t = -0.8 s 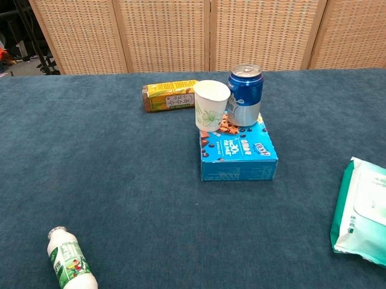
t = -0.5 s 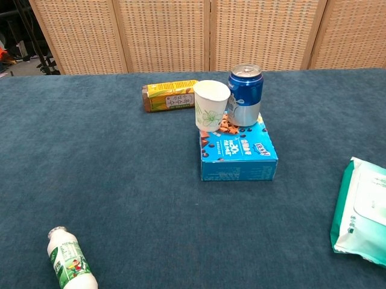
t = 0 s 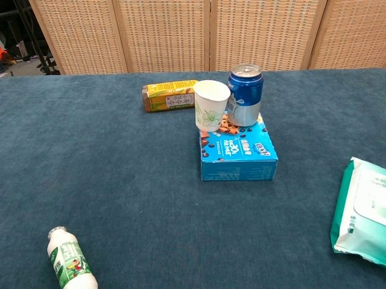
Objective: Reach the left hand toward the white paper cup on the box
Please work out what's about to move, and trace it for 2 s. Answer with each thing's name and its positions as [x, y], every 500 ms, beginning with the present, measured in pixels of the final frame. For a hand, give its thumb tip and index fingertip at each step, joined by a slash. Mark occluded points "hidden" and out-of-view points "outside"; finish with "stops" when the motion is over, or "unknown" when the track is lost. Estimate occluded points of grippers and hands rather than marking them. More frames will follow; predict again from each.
left robot hand: outside outside outside [142, 124]/[172, 105] [162, 124]/[190, 105]

